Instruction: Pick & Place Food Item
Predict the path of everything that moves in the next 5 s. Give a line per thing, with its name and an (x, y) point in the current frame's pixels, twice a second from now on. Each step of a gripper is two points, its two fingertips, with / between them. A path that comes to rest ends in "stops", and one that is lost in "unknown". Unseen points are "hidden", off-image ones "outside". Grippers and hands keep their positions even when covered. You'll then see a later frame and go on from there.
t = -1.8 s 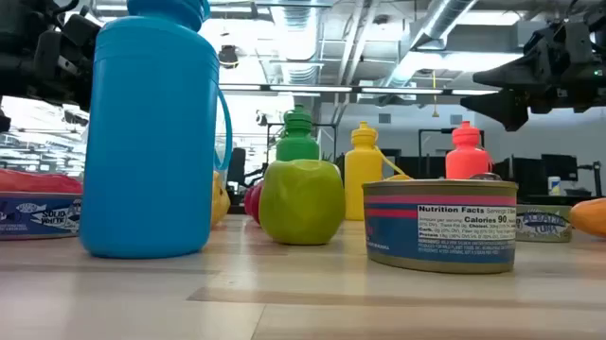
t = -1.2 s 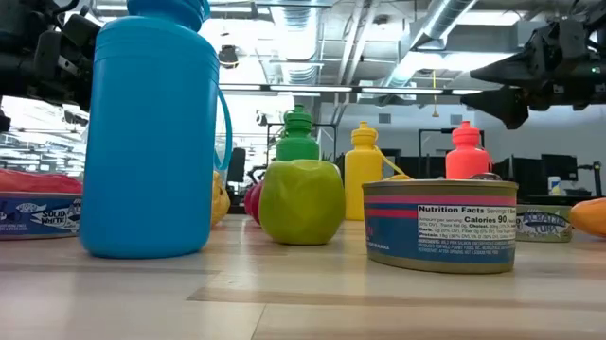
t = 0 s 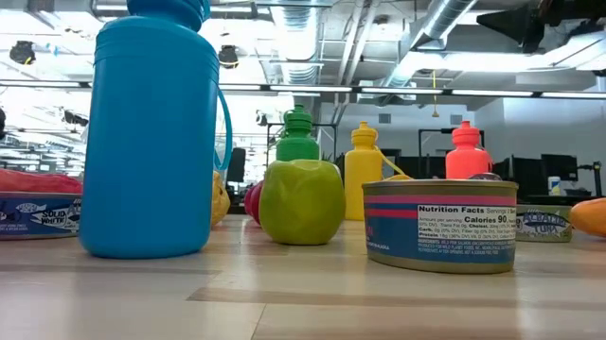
green water bottle: (298, 167) (298, 167) (298, 167) (298, 167) (298, 167) (298, 125) (298, 82) (298, 40) hidden hidden hidden
robot's left gripper: (228, 0)/(228, 0) (282, 19)/(288, 8) (298, 73)/(307, 64) (303, 102)/(311, 95) (301, 108)/(306, 105) (301, 111)/(303, 109) (305, 90)/(307, 88) outside outside outside outside
robot's right gripper: outside/(477, 21) outside/(477, 21) outside/(477, 20) outside/(477, 25) outside/(477, 25) outside/(477, 26) (483, 1)/(477, 29) (483, 1)/(477, 29) (483, 1)/(477, 30) (483, 1)/(477, 30) (482, 6)/(477, 36)

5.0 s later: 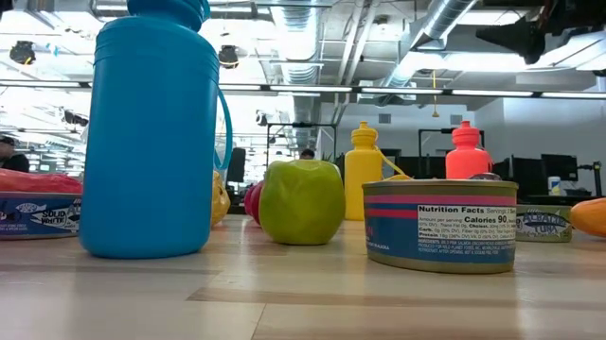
robot's right gripper: (482, 6)/(477, 36) (473, 75)/(466, 98) (474, 92)/(471, 95) (474, 95)/(472, 101) stops

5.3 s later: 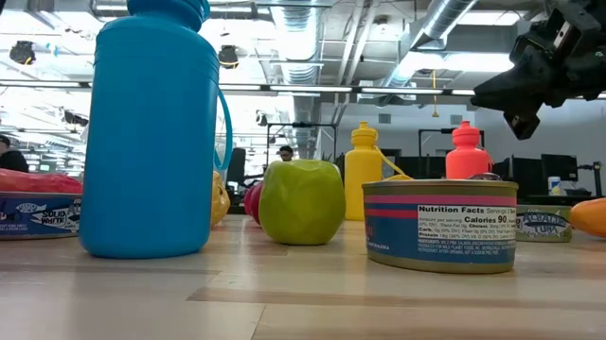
blue water bottle: (152, 118) (151, 117) (150, 117) (166, 100) (207, 58) (231, 33) hidden hidden hidden hidden hidden

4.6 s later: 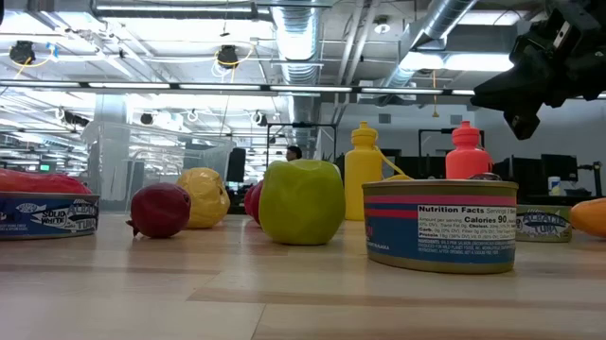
robot's right gripper: (474, 95)/(472, 102) (474, 95)/(472, 102) (474, 95)/(472, 102) (474, 95)/(472, 102) (474, 95)/(472, 102) (474, 95)/(472, 102) (474, 95)/(472, 102) (474, 95)/(472, 102) (474, 95)/(472, 102) (474, 95)/(472, 102) (466, 61)/(465, 71)

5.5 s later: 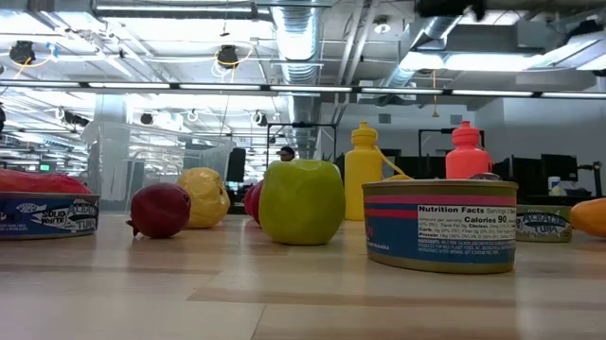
yellow water bottle: (364, 174) (364, 174) (364, 174) (364, 174) (364, 174) (359, 157) (343, 116) (300, 81) (271, 56) (263, 47) (263, 47)
robot's right gripper: (415, 17)/(418, 21) (376, 86)/(385, 93) (370, 107)/(376, 114) (360, 126)/(365, 134) (358, 134)/(363, 140) (359, 132)/(362, 137) (346, 59)/(347, 70) (300, 7)/(298, 27) outside/(270, 6) outside/(269, 2) outside/(269, 1)

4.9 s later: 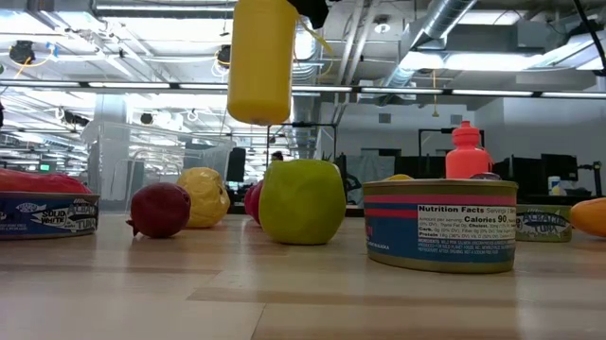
robot's right gripper: outside/(269, 1) outside/(270, 3) outside/(270, 3) outside outside outside outside outside stops

